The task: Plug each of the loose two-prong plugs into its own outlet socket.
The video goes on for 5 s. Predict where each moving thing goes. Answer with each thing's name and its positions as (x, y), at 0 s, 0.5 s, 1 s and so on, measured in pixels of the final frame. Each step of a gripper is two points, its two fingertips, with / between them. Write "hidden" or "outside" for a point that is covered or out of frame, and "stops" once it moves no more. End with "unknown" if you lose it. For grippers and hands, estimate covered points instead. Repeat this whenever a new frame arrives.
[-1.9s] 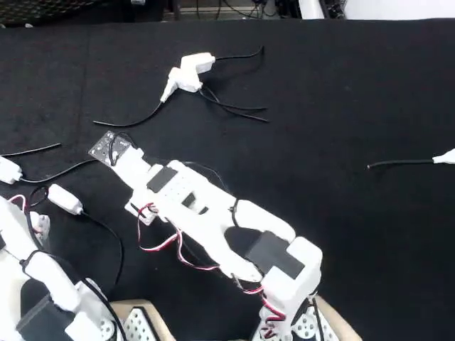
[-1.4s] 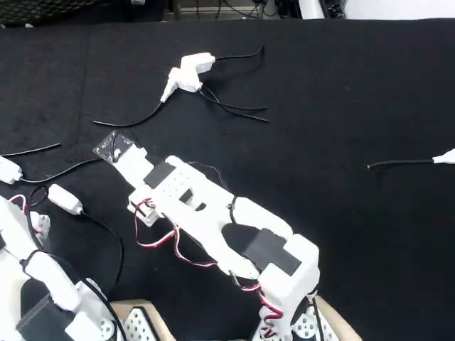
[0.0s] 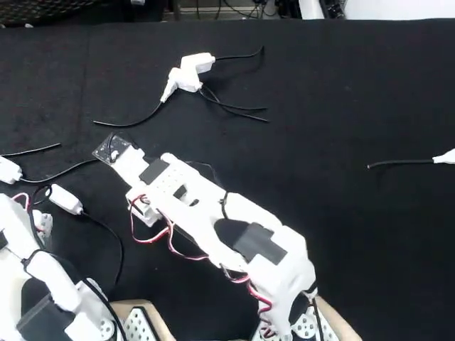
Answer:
left gripper: (37, 224)/(45, 221) (37, 224)/(45, 221) (37, 224)/(45, 221) (39, 220)/(47, 218) (45, 203)/(54, 202) (54, 184)/(63, 182) (92, 159)/(102, 160) (125, 152)/(133, 152) (141, 156)/(150, 154) (139, 160)/(152, 154) (138, 163)/(155, 155)
right gripper: (168, 200)/(175, 192) (161, 196)/(168, 188) (154, 201)/(161, 192) (149, 209)/(156, 200) (150, 205)/(157, 197) (158, 193)/(165, 185) (157, 187)/(164, 180) (156, 183)/(163, 176) (160, 178)/(167, 171) (172, 171)/(179, 163) (183, 163)/(191, 156)

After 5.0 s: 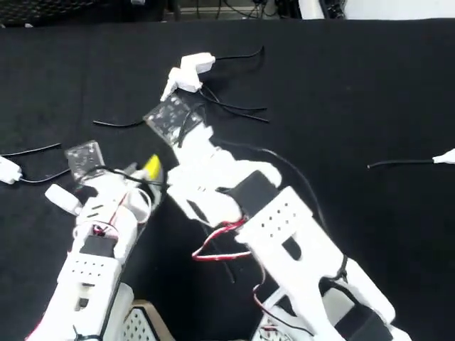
left gripper: (138, 163)/(155, 155) (117, 167)/(130, 158) (95, 170)/(106, 161) (90, 176)/(101, 169) (90, 184)/(100, 177) (90, 186)/(100, 179) (90, 186)/(100, 179) (103, 178)/(115, 171) (120, 167)/(133, 160) (134, 159)/(148, 152) (104, 159)/(118, 148)
right gripper: (183, 163)/(191, 156) (181, 156)/(189, 150) (178, 149)/(188, 145) (178, 148)/(188, 144) (178, 149)/(188, 145) (177, 157)/(187, 153) (166, 158)/(176, 153) (163, 163)/(173, 157) (163, 170)/(171, 163) (162, 175)/(171, 168) (183, 169)/(195, 161)

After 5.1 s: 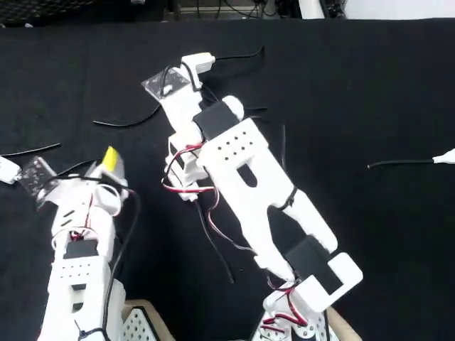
white outlet socket with black cord: (183, 183) (183, 183) (183, 183) hidden (190, 186) (211, 201) (231, 216) (238, 221) (238, 219) stops
left gripper: (97, 159)/(111, 147) (72, 163)/(85, 148) (70, 160)/(83, 143) (70, 160)/(83, 143) (70, 160)/(83, 143) (70, 160)/(83, 143) (70, 160)/(83, 143) (70, 160)/(83, 143) (70, 160)/(82, 143) (69, 160)/(82, 143) (66, 160)/(78, 144)
right gripper: (188, 168)/(200, 159) (186, 179)/(209, 166) (187, 175)/(210, 164) (172, 191)/(193, 177) (183, 189)/(201, 179) (201, 201)/(220, 193) (220, 214)/(240, 207) (220, 221)/(237, 213) (207, 223)/(219, 212) (193, 226)/(202, 211) (181, 233)/(190, 216)

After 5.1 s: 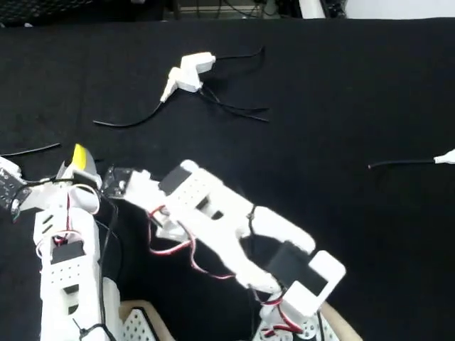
left gripper: (65, 161)/(77, 144) (3, 198)/(10, 182) outside outside outside (136, 151)/(148, 146) (160, 155)/(170, 150) (166, 157)/(175, 153) (166, 155)/(175, 152) (126, 153)/(134, 151) (81, 163)/(86, 160)
right gripper: (179, 234)/(188, 217) (181, 233)/(188, 222) (181, 222)/(187, 214) (183, 211)/(190, 203) (185, 201)/(192, 193) (186, 191)/(194, 184) (183, 186)/(191, 179) (181, 181)/(188, 174) (184, 175)/(192, 168) (214, 167)/(223, 162) (240, 169)/(250, 166)

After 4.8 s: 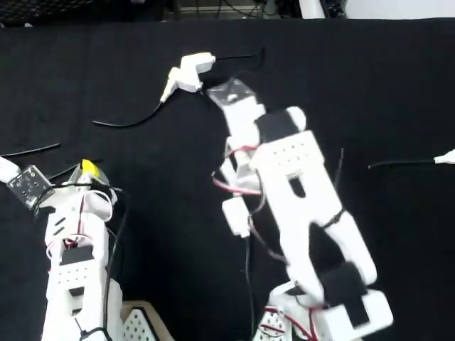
white two-prong plug with thin black cord: hidden hidden (256, 192) (251, 193) (244, 195) (239, 197) (237, 199) (237, 202) hidden hidden hidden
white outlet socket with black cord: (237, 217) (237, 217) (237, 217) (237, 217) (237, 217) (237, 217) (236, 216) (236, 216) (236, 217) (235, 218) (233, 187)
right gripper: (237, 165)/(247, 161) (243, 175)/(253, 172) (248, 186)/(258, 183) (246, 192)/(256, 189) (238, 195)/(248, 191) (234, 197)/(244, 194) (232, 200)/(242, 197) (231, 204)/(241, 200) (228, 207)/(238, 202) (225, 210)/(235, 205) (225, 181)/(235, 177)

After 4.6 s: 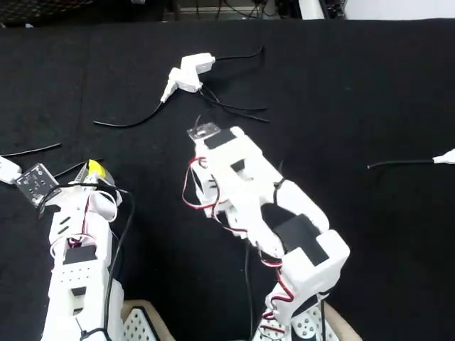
white two-prong plug with thin black cord: hidden hidden (230, 131) hidden hidden (261, 92) stops
white outlet socket with black cord: (235, 218) (232, 179) (229, 140) (227, 90) (235, 92) (243, 95) stops
white plug with black cord: (446, 158) (446, 158) (446, 158) (446, 158) (446, 158) (446, 158) (446, 158) (447, 153) (448, 148) hidden hidden
right gripper: (225, 210)/(235, 205) (225, 174)/(235, 170) (225, 138)/(235, 135) (227, 85)/(237, 83) (230, 87)/(246, 84) (327, 48)/(348, 51) outside outside (445, 142)/(454, 153) (435, 135)/(448, 145) (429, 129)/(444, 139)

